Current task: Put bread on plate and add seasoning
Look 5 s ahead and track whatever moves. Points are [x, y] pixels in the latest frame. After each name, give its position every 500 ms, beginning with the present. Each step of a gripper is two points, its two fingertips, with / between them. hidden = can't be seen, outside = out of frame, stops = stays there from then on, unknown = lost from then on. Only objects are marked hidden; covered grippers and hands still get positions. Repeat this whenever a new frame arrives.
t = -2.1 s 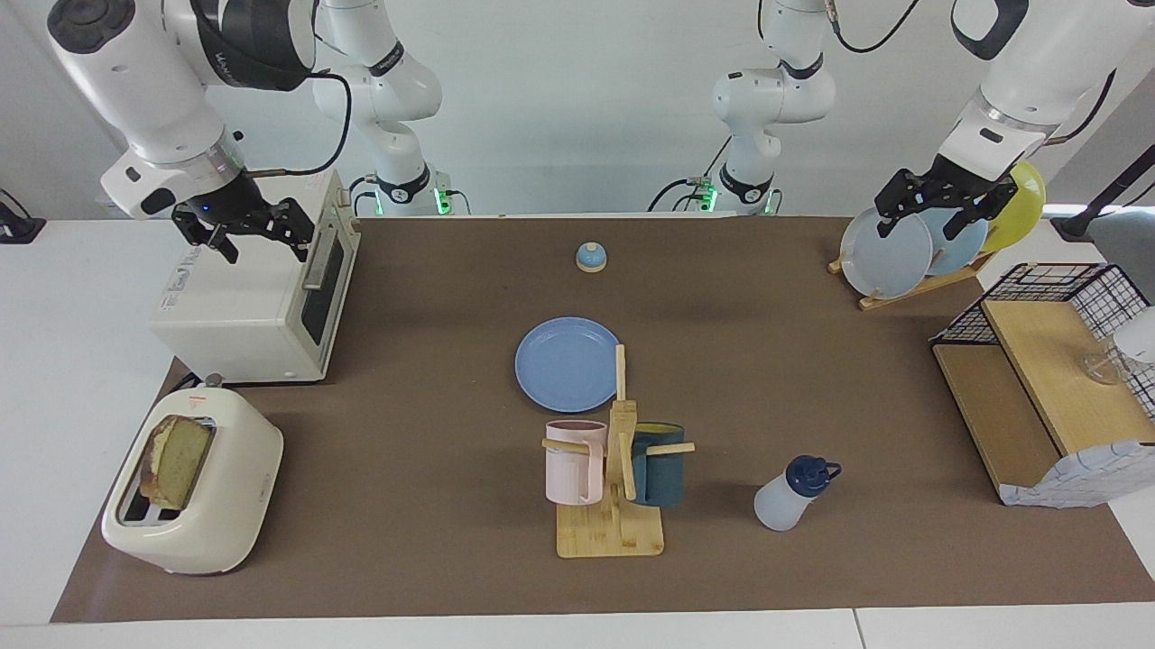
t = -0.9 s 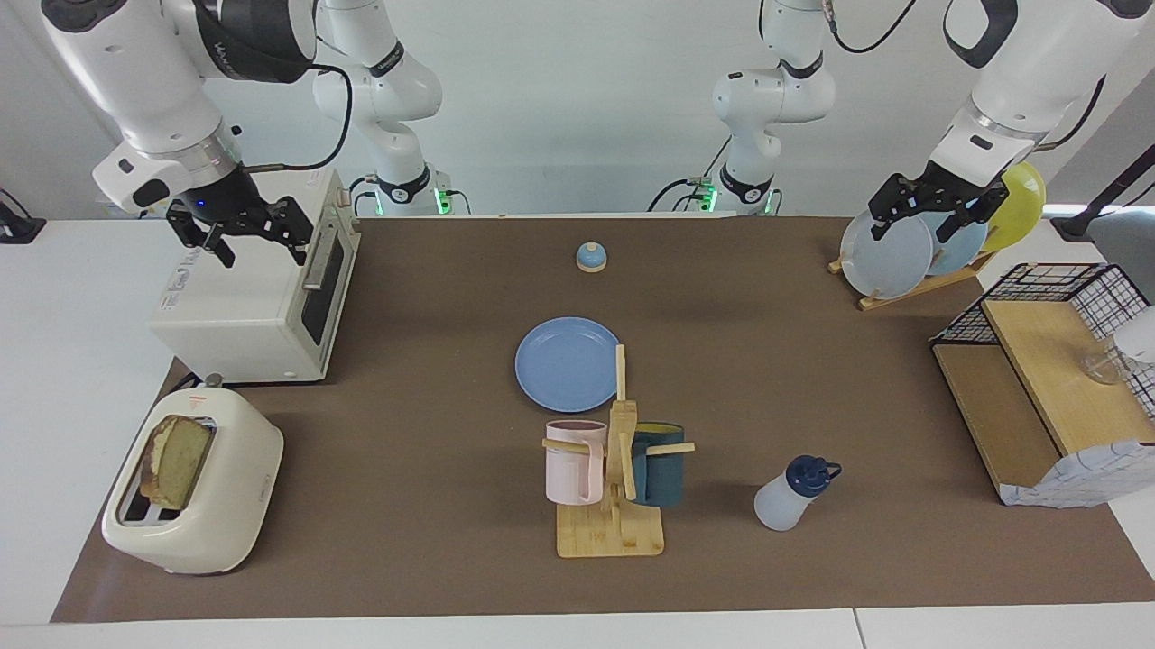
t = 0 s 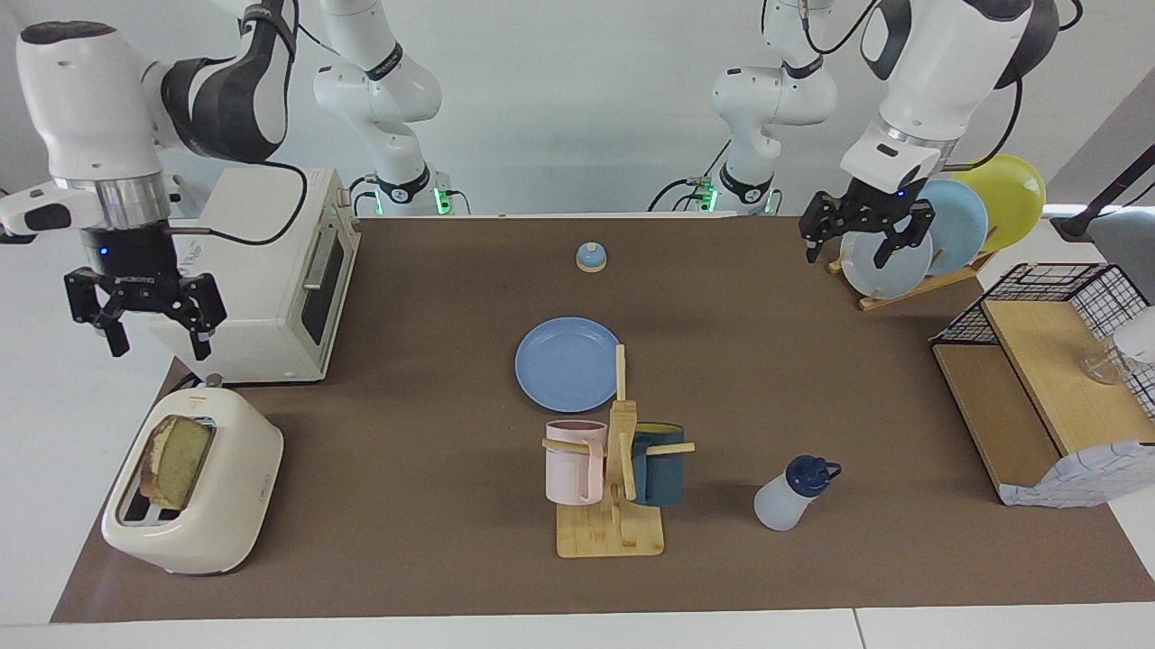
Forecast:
slice of bread: [175, 465] [175, 465] [175, 465] [177, 426] [248, 357] [358, 341] [472, 337] [559, 344] [578, 353] [572, 361] [565, 362]
robot's left gripper: [815, 258]/[877, 262] [737, 309]/[794, 313] [718, 349]/[772, 356] [721, 384]/[773, 390] [738, 419]/[789, 423] [737, 451]/[791, 450] [753, 483]/[809, 480] [761, 496]/[817, 491] [753, 518]/[806, 510] [760, 526]/[814, 517] [772, 526]/[806, 521]
robot's right gripper: [124, 355]/[201, 359] [123, 429]/[199, 430] [143, 449]/[187, 450] [169, 392]/[177, 391] [227, 334]/[232, 333] [338, 322]/[343, 322] [449, 317]/[453, 315] [552, 327]/[556, 326] [567, 333]/[571, 331] [561, 344]/[565, 343] [544, 345]/[548, 344]

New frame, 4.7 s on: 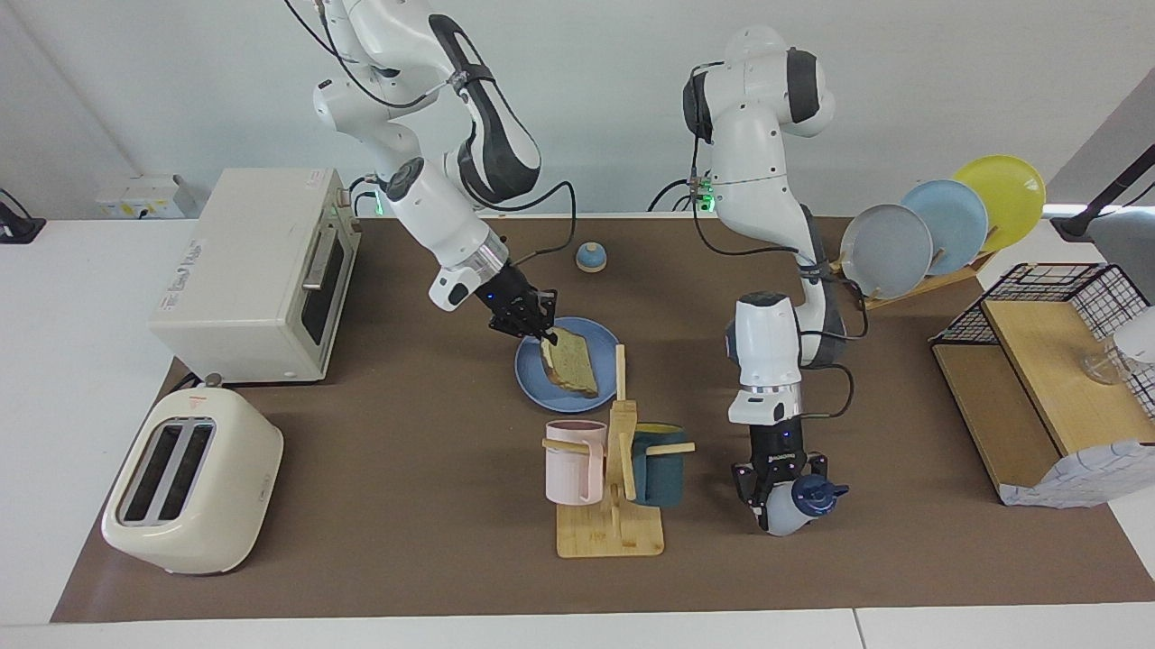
seasoning bottle with blue cap: [799, 505] [807, 497] [826, 425] [777, 347] [720, 311] [693, 276] [678, 259] stops
robot's left gripper: [765, 529]/[804, 523] [779, 522]/[810, 517] [801, 451]/[835, 454] [778, 342]/[806, 358] [726, 315]/[747, 333] [701, 275]/[718, 294] [674, 263]/[688, 284] stops
robot's right gripper: [552, 345]/[556, 344] [534, 346]/[553, 340] [514, 350]/[558, 334] [503, 349]/[547, 328] [530, 302]/[572, 285] [585, 277]/[619, 263] [617, 262]/[651, 248] [618, 257]/[650, 244] [623, 250]/[645, 241] stops

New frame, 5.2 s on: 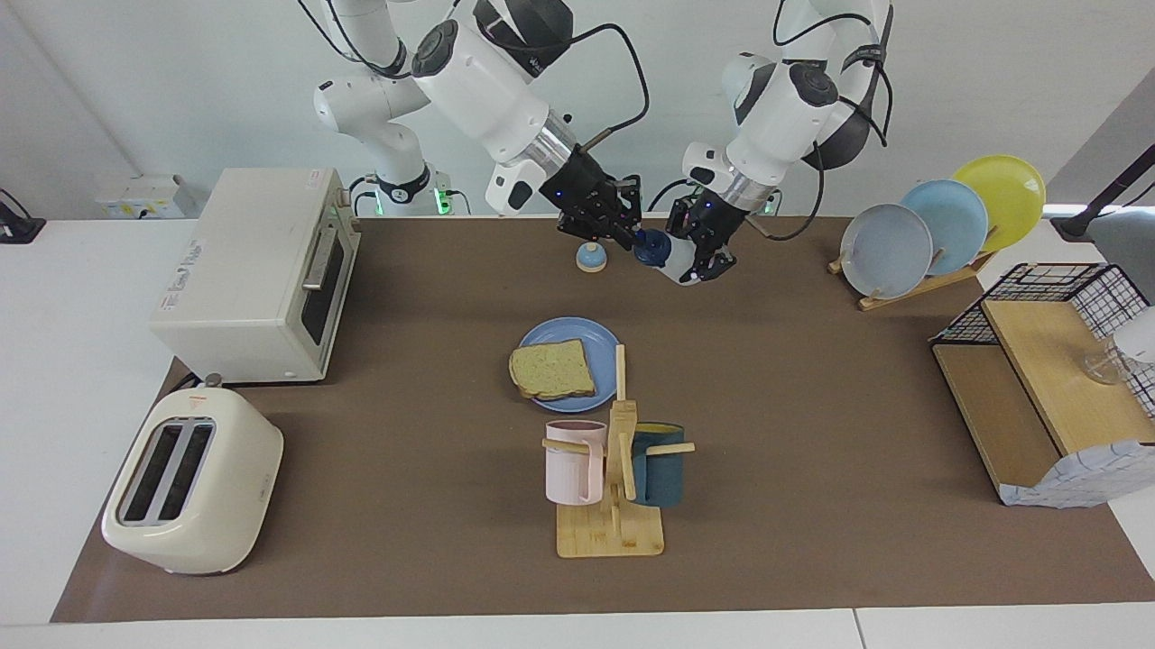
seasoning bottle with blue cap: [675, 254] [675, 256] [675, 256] [676, 256] [673, 254] [664, 260] [654, 283] [650, 305] [656, 318] [664, 313] [640, 320]
robot's left gripper: [669, 261]/[683, 282] [669, 262]/[684, 282] [669, 262]/[684, 283] [669, 262]/[685, 283] [666, 261]/[681, 281] [673, 265]/[686, 284] [672, 287]/[684, 305] [673, 303]/[682, 321] [688, 312]/[694, 328] [693, 304]/[697, 320] [670, 311]/[669, 325]
robot's right gripper: [632, 246]/[644, 241] [634, 246]/[642, 242] [636, 248]/[642, 246] [636, 253]/[641, 250] [606, 268]/[628, 259] [409, 315]/[467, 305] [285, 283]/[349, 282] [261, 271]/[323, 272] stops

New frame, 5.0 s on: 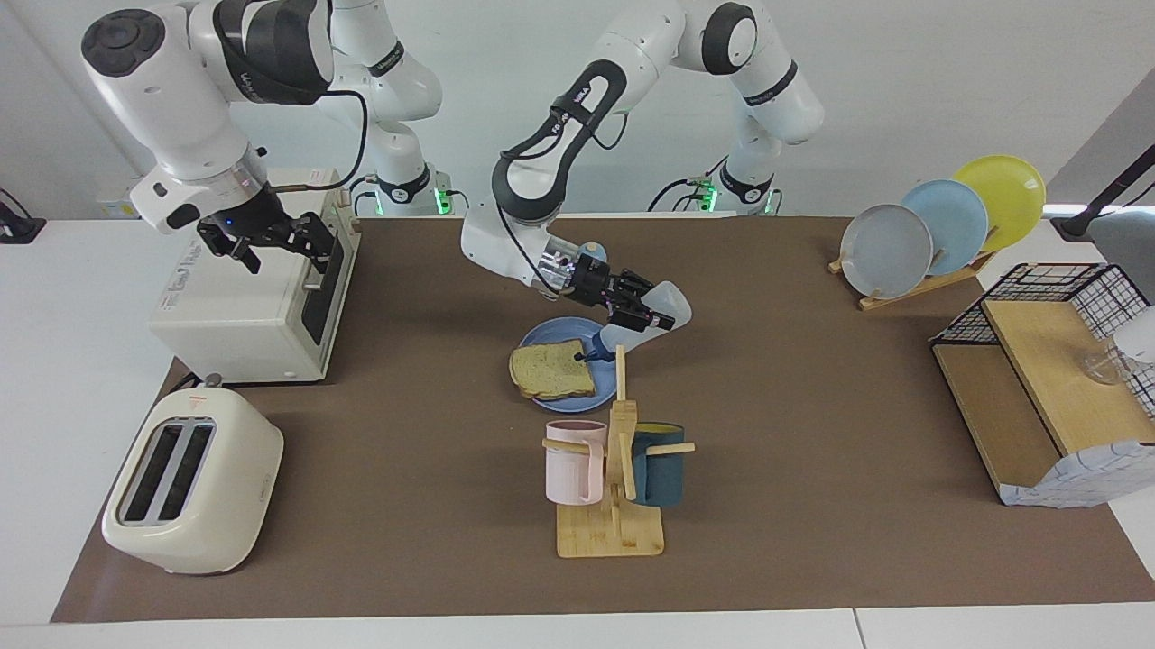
seasoning bottle with blue cap: [641, 319] [637, 330] [630, 328] [626, 321] [649, 342] [616, 302] [665, 289] [738, 287] [774, 334] [779, 375] [777, 413]
robot's left gripper: [674, 312]/[673, 327] [672, 325]/[665, 339] [663, 324]/[655, 337] [661, 318]/[653, 331] [685, 338]/[679, 353] [649, 299]/[642, 312] [694, 283]/[704, 295] [753, 286]/[781, 298] [761, 347]/[794, 357] [753, 393]/[785, 399] [752, 438]/[783, 440]

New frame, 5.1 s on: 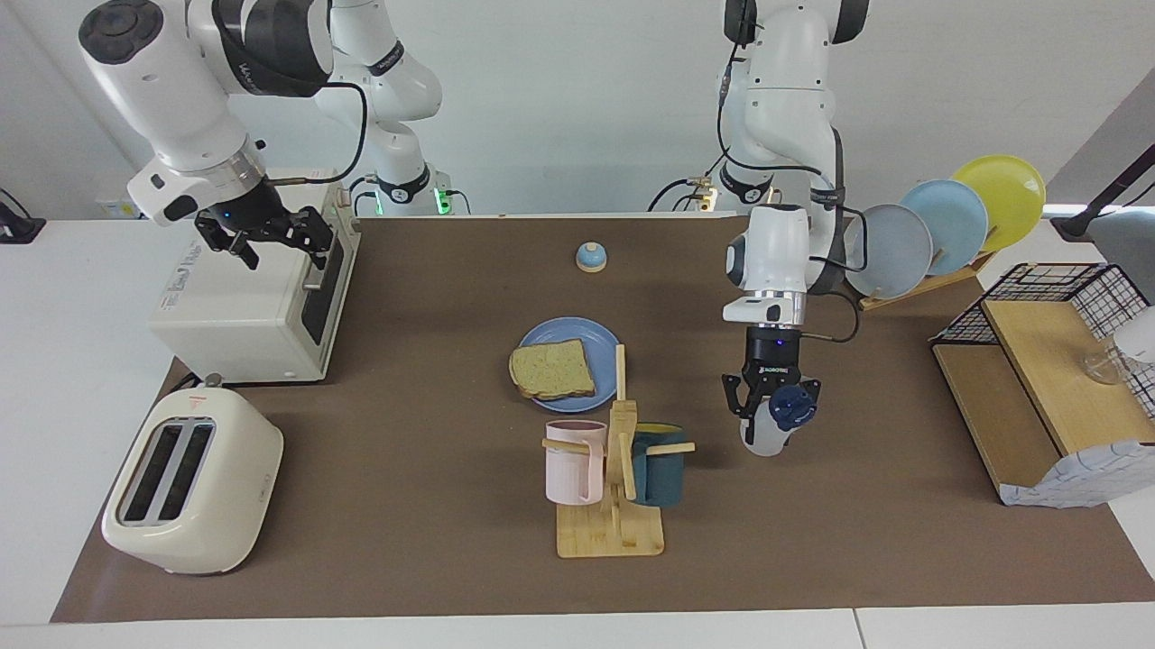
seasoning bottle with blue cap: [776, 420] [771, 459] [762, 470] [757, 469] [761, 461] stops
robot's left gripper: [753, 445]/[784, 447] [751, 481]/[781, 482] [740, 492]/[770, 495] [737, 489]/[765, 491] [725, 477]/[774, 481] [725, 473]/[777, 478] [730, 448]/[783, 452] [702, 359]/[755, 370] [710, 266]/[767, 277] [819, 222]/[882, 231] [888, 209]/[953, 216]

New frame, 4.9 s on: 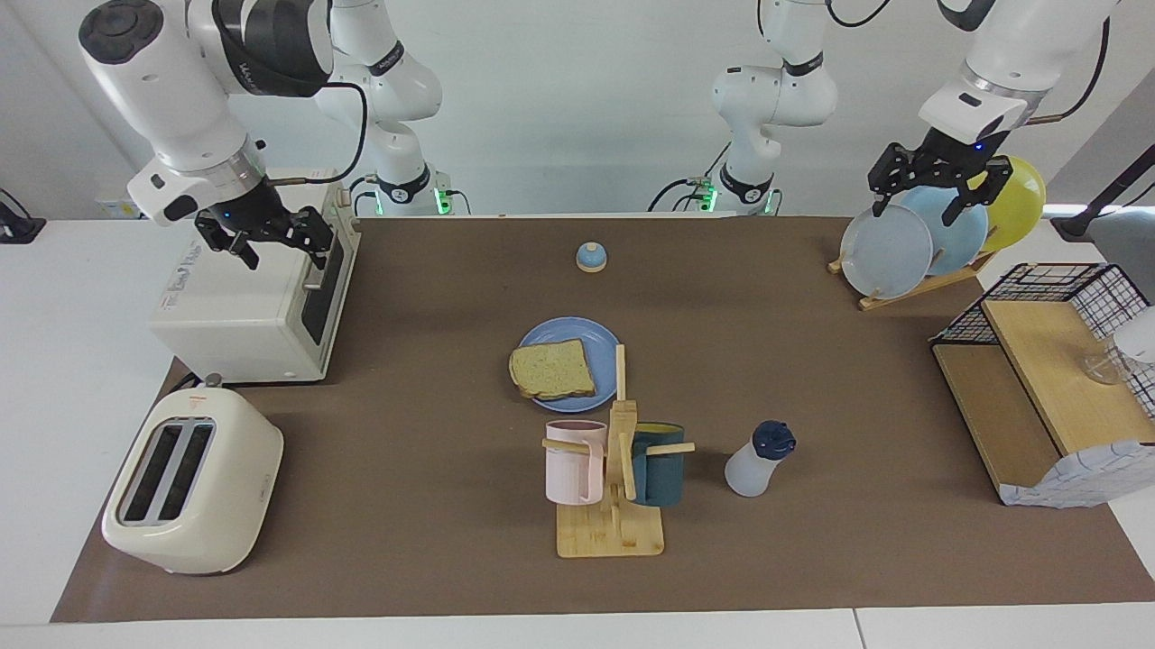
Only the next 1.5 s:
robot's left gripper: [881, 211]/[947, 219] [886, 213]/[951, 217] [888, 226]/[955, 229] [893, 238]/[956, 240]

